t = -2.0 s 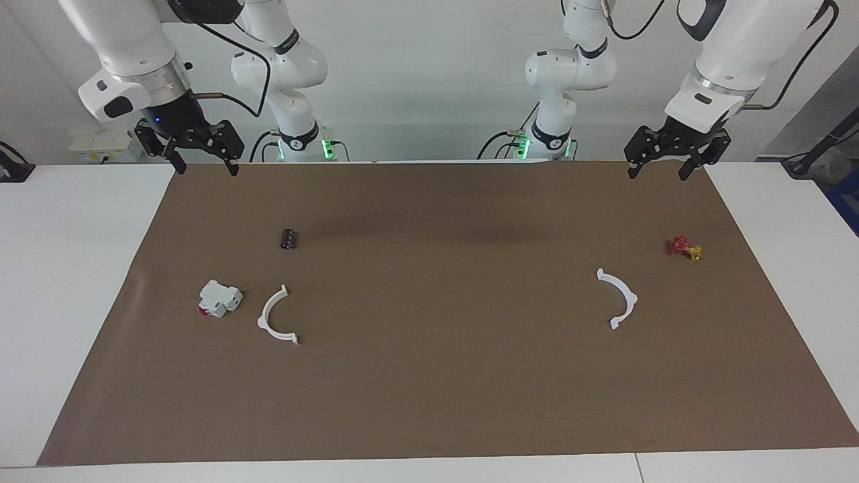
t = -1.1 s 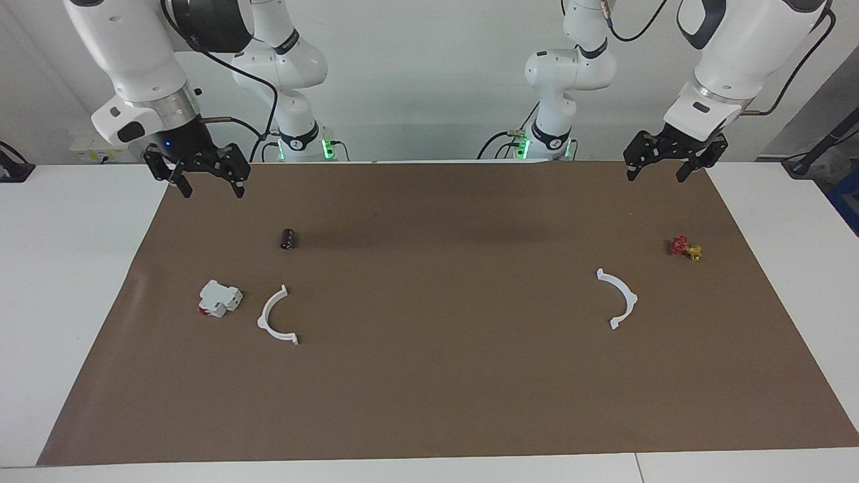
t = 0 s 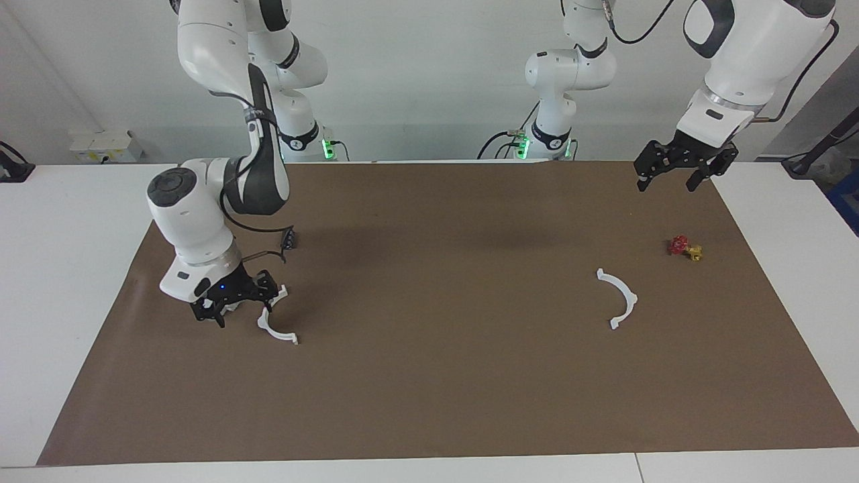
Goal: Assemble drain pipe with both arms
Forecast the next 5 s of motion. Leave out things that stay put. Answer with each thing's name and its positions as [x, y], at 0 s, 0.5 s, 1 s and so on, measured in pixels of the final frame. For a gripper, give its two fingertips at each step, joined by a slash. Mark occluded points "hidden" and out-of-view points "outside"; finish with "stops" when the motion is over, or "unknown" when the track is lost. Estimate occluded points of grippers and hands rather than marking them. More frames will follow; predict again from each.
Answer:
white half-ring pipe clamp: [275, 317] [275, 317] [275, 317] [305, 305] [371, 287] [421, 280] [431, 281] stops
white half-ring pipe clamp: [620, 297] [620, 297] [620, 297] [620, 297] [620, 297] [620, 297] [618, 296] [606, 293] [517, 282] [477, 278] [470, 280]
robot's left gripper: [643, 187]/[688, 186] [638, 188]/[684, 188] [640, 189]/[685, 188] [640, 222]/[681, 220] [629, 271]/[661, 268] [620, 297]/[647, 294] [628, 299]/[637, 298] [616, 295]/[624, 294] [526, 283]/[534, 282] [482, 276]/[490, 274] [475, 281]/[482, 280]
robot's right gripper: [229, 328]/[270, 314] [238, 334]/[268, 320] [252, 332]/[264, 326] [279, 319]/[287, 317] [364, 290]/[372, 289] [406, 286]/[414, 285] [418, 285]/[425, 284] [416, 288]/[425, 286] [389, 283]/[426, 281] [292, 253]/[336, 255] [194, 201]/[240, 207]

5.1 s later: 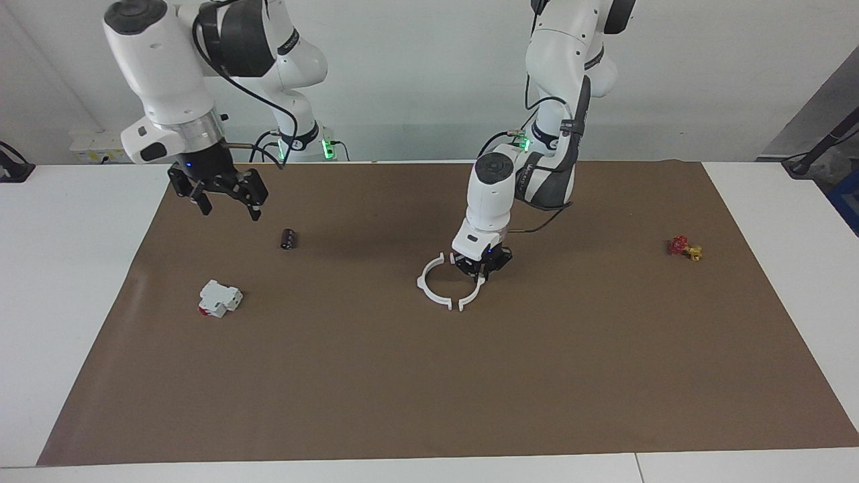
robot's left gripper: [474, 281]/[482, 280] [471, 281]/[479, 280] [468, 279]/[476, 278] [467, 279]/[475, 278] [467, 279]/[475, 278] [467, 279]/[475, 278] [462, 283]/[490, 278] [506, 259]/[545, 253] [579, 232]/[620, 233] [641, 191]/[685, 192] [660, 170]/[706, 171]
robot's right gripper: [187, 196]/[233, 203] [163, 166]/[211, 173] [171, 172]/[221, 175] [179, 174]/[230, 176] stops

